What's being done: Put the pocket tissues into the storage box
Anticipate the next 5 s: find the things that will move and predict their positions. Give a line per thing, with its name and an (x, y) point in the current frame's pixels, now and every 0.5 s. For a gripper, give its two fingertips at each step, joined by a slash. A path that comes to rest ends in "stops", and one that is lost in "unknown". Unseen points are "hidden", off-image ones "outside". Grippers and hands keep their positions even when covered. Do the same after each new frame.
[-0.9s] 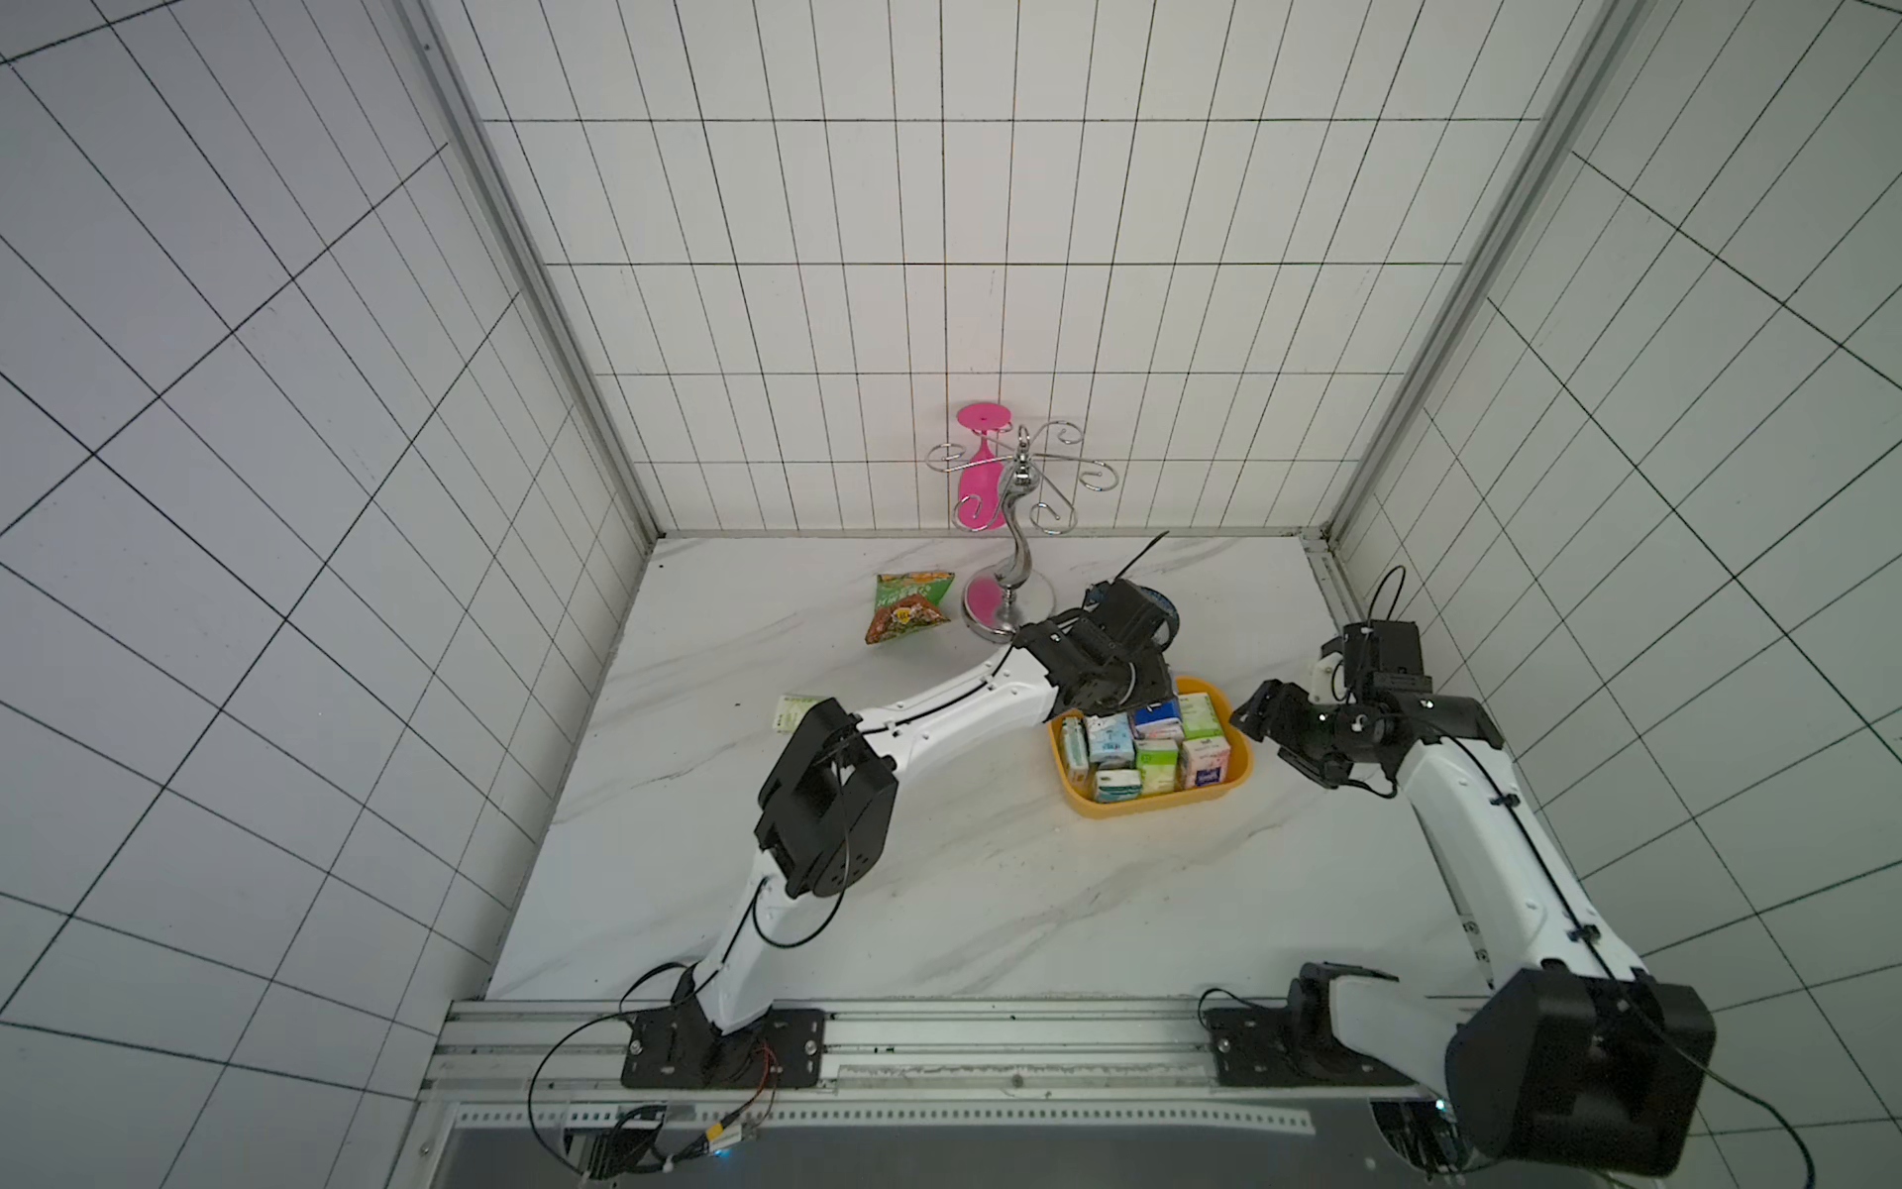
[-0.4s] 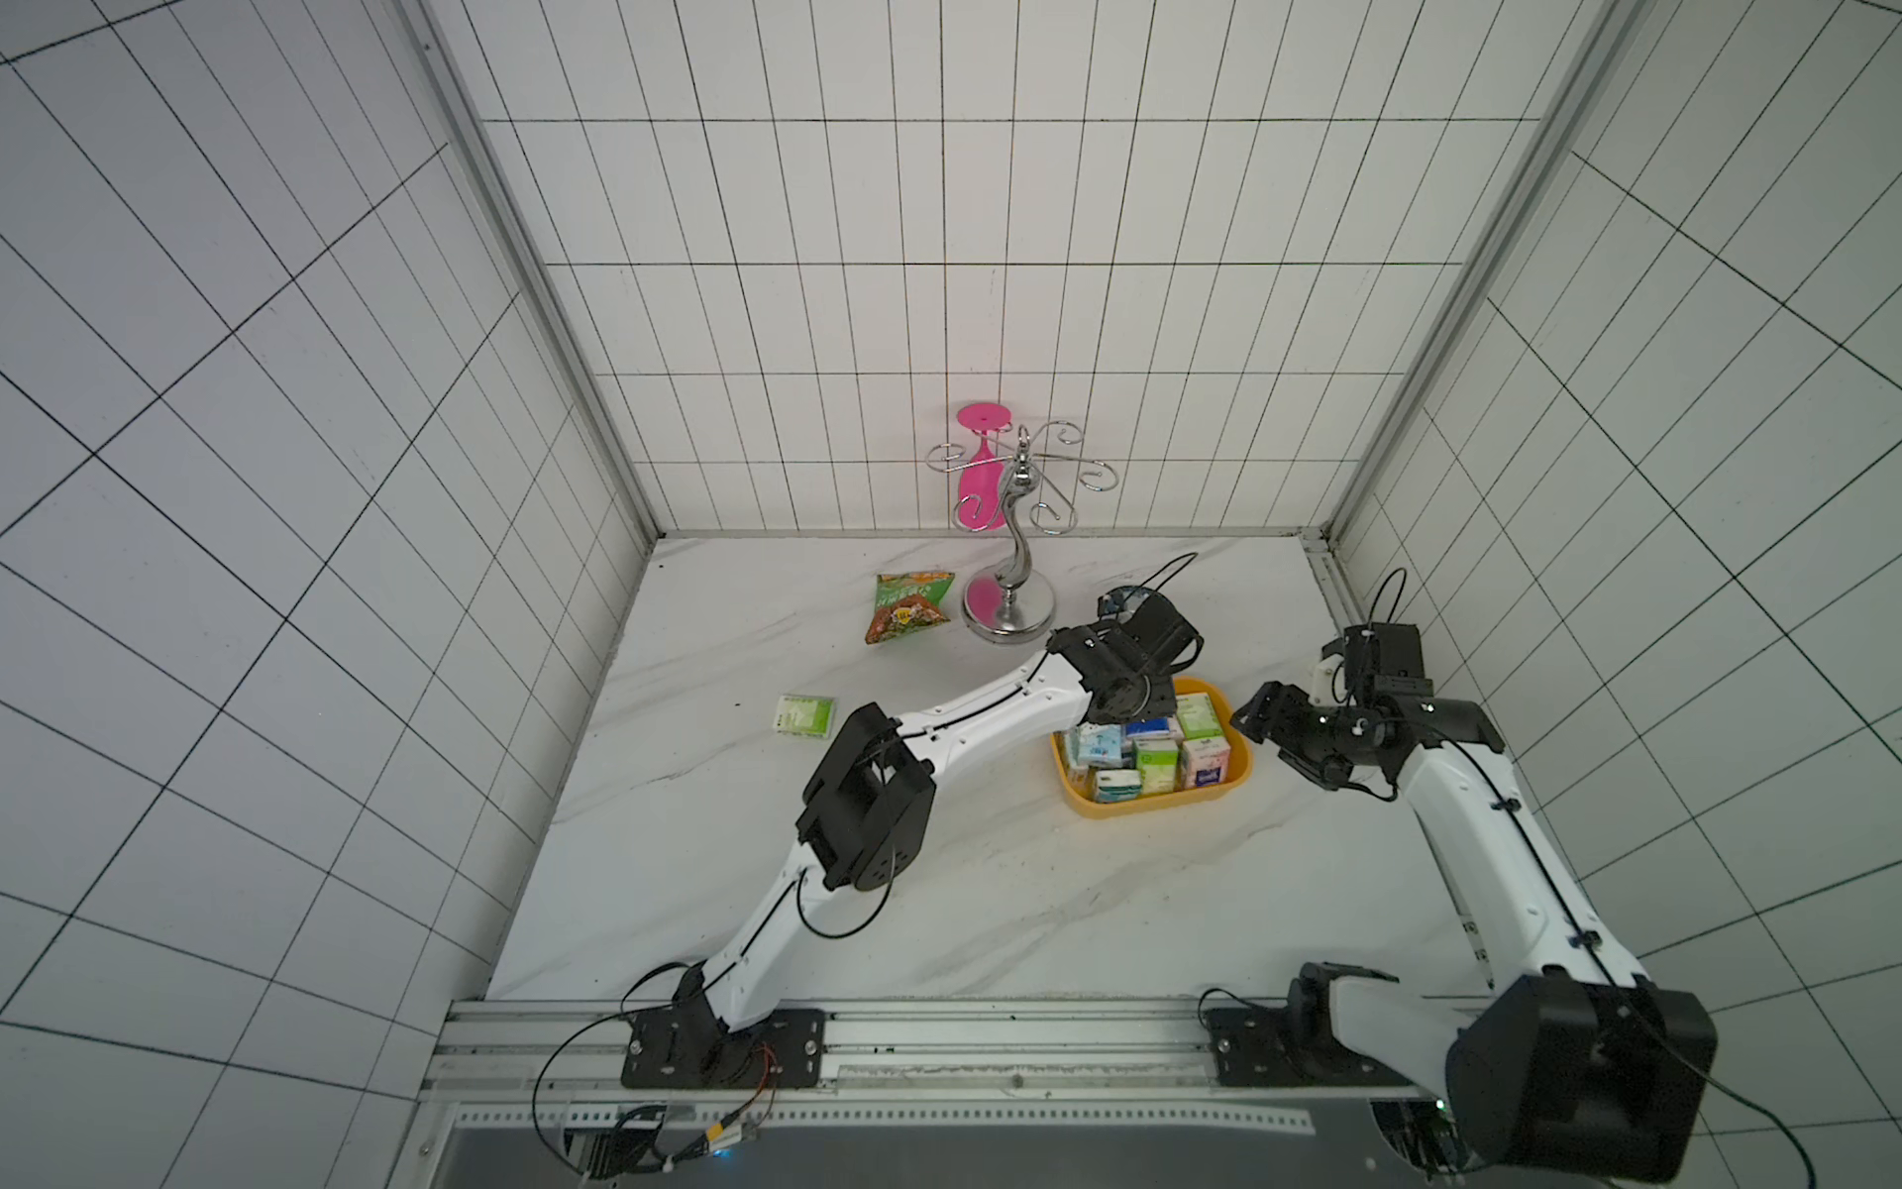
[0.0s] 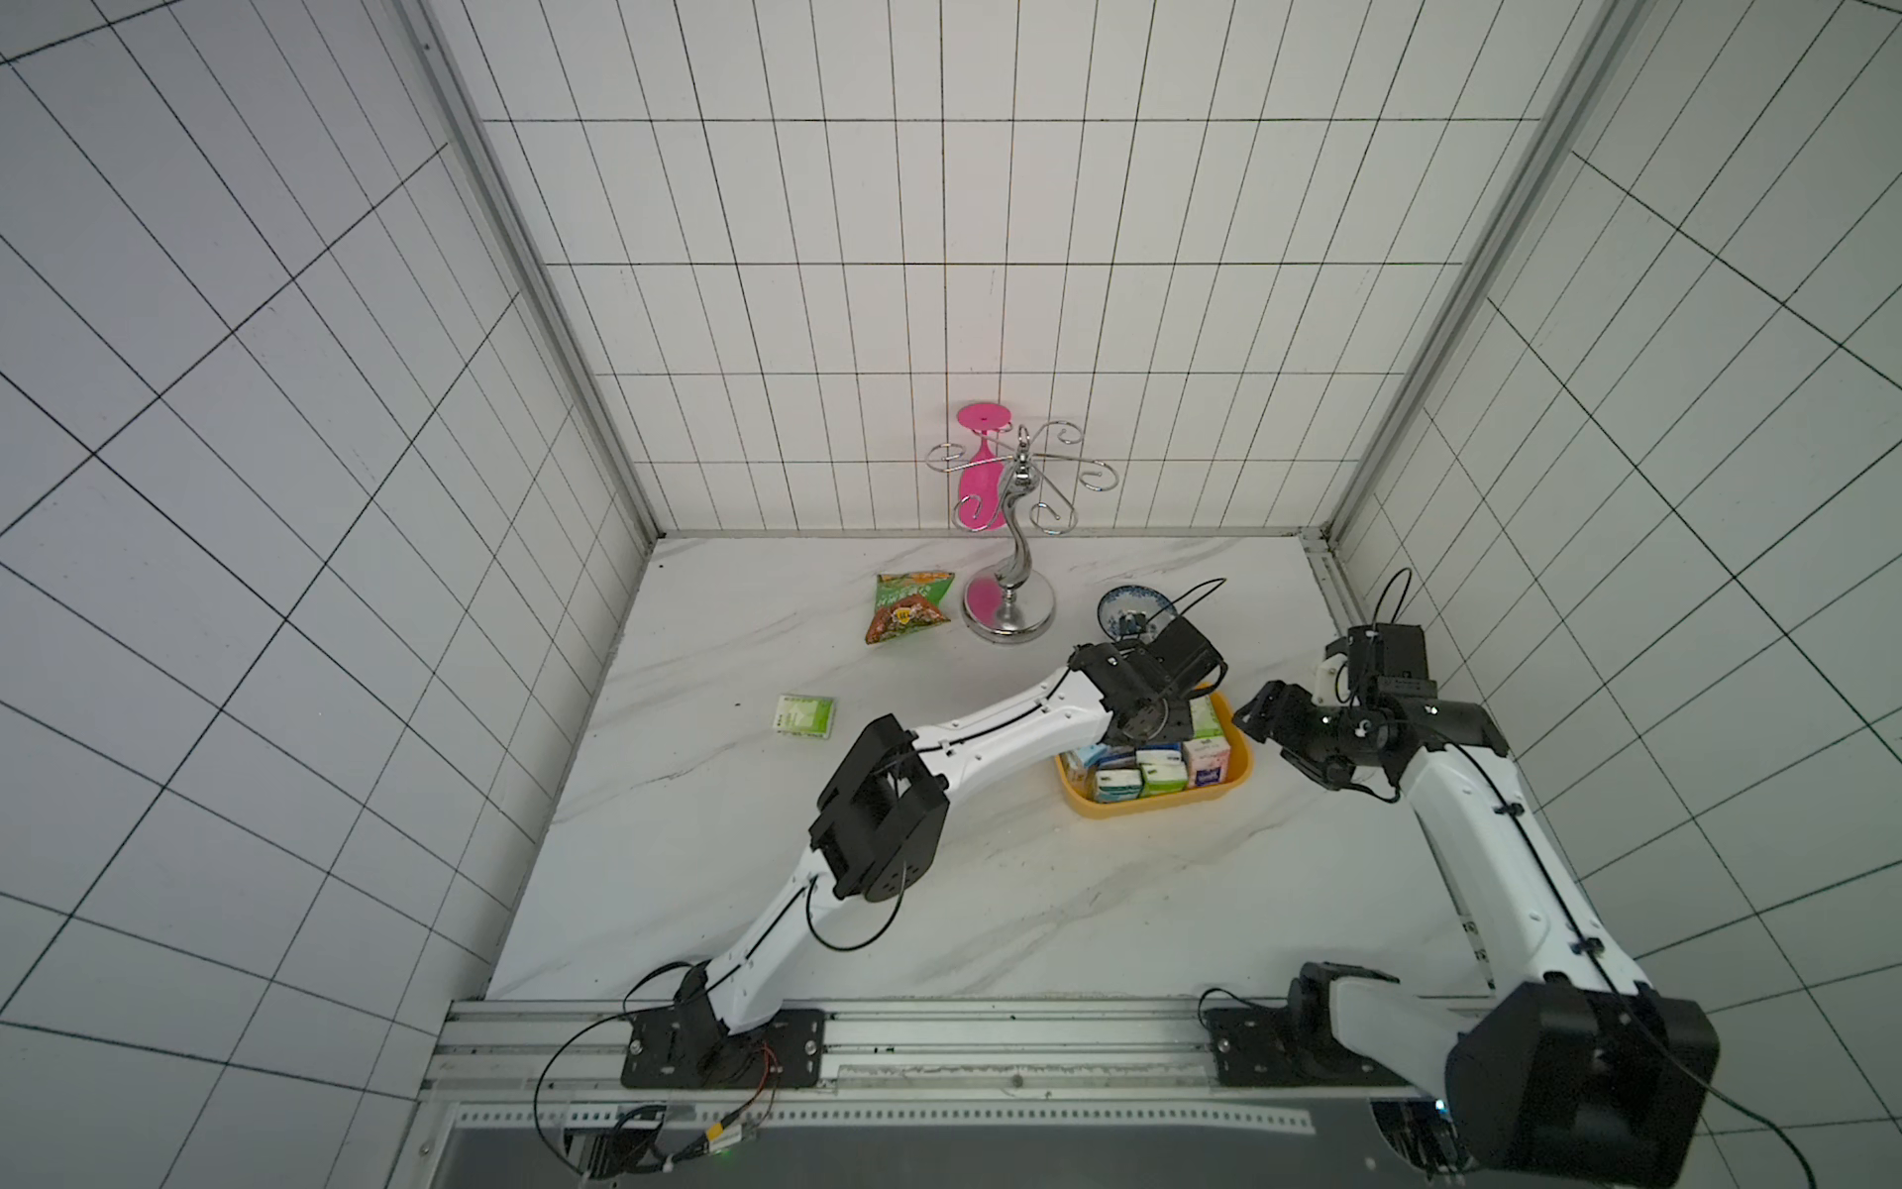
green pocket tissue pack: (802, 716) (802, 716) (802, 716) hidden (802, 716) (802, 716) (802, 716) (814, 699) (843, 694) (873, 704) (892, 725)
robot's left gripper: (1138, 722)/(1179, 719) (1114, 710)/(1188, 702) (1064, 604)/(1143, 589) (834, 654)/(902, 627) (755, 731)/(815, 691) (779, 736)/(808, 673) (795, 743)/(813, 693) (801, 727)/(815, 698) (842, 674)/(870, 652) (851, 699)/(881, 681) (874, 721)/(906, 707)
robot's right gripper: (1236, 718)/(1282, 750) (1232, 716)/(1275, 747) (1211, 722)/(1253, 750) (1171, 733)/(1215, 757) (1162, 728)/(1207, 751) (1159, 733)/(1206, 754) (1164, 734)/(1213, 754) (1205, 723)/(1254, 749) (1216, 717)/(1257, 744) (1206, 709)/(1236, 729) (1208, 728)/(1230, 741)

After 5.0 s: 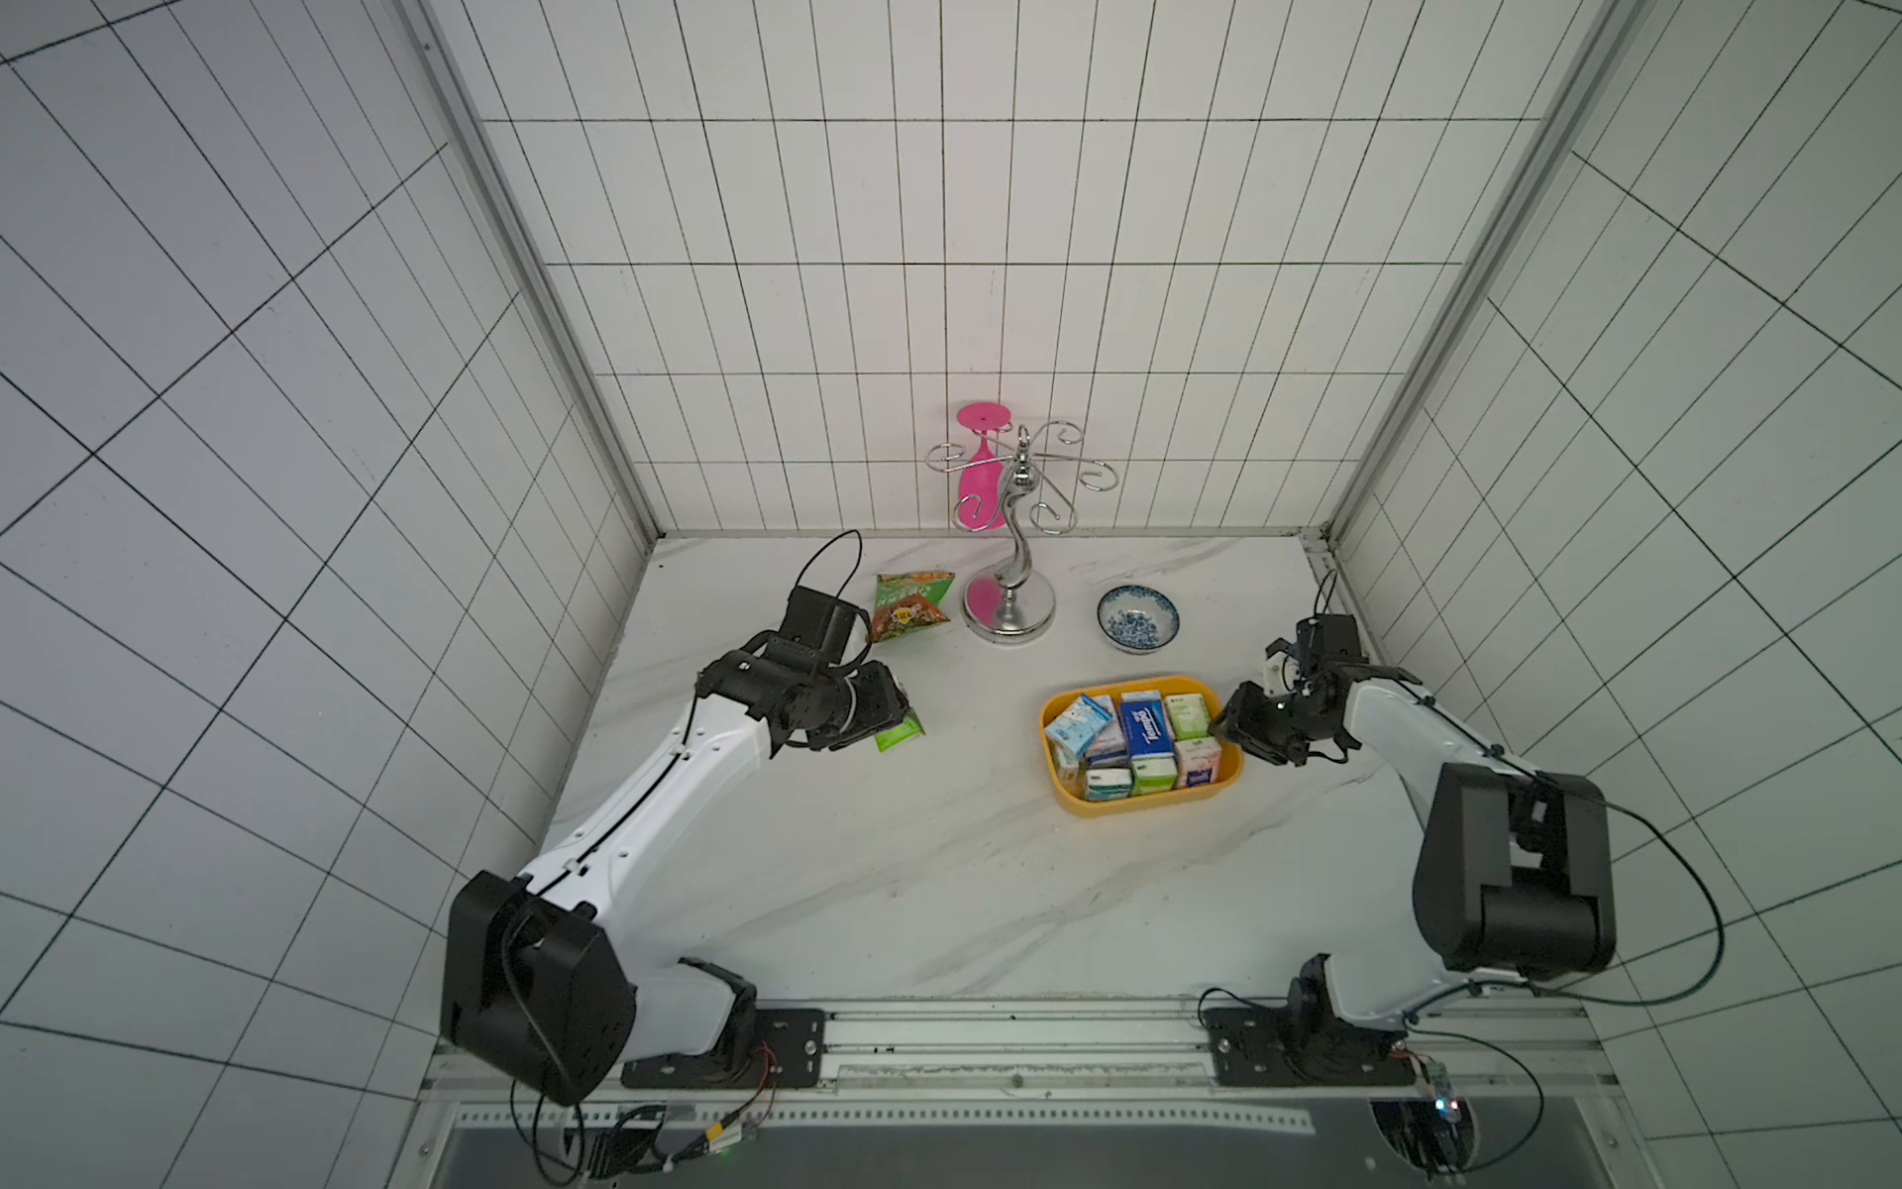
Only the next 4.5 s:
green pocket tissue pack: (892, 725) (940, 718) (1027, 691) (1092, 715) stops
yellow storage box: (1141, 746) (1094, 743) (1058, 740) stops
light blue pocket tissue pack: (1079, 722) (1031, 720) (993, 722) hidden (990, 728) stops
robot's left gripper: (874, 721)/(906, 707) (919, 708)/(953, 700) (1023, 677)/(1060, 679) (1116, 700)/(1153, 711) (1088, 692)/(1123, 702) (1072, 707)/(1143, 719) (1048, 624)/(1129, 632) (758, 658)/(827, 633) (693, 695)/(757, 669) (720, 678)/(788, 665)
robot's right gripper: (1208, 728)/(1230, 741) (1155, 739)/(1177, 746) (1136, 725)/(1176, 736) (1268, 690)/(1318, 717) (1273, 694)/(1324, 722) (1271, 698)/(1324, 725) (1264, 711)/(1325, 732) (1258, 691)/(1317, 704) (1252, 677)/(1323, 692) (1251, 677)/(1323, 692)

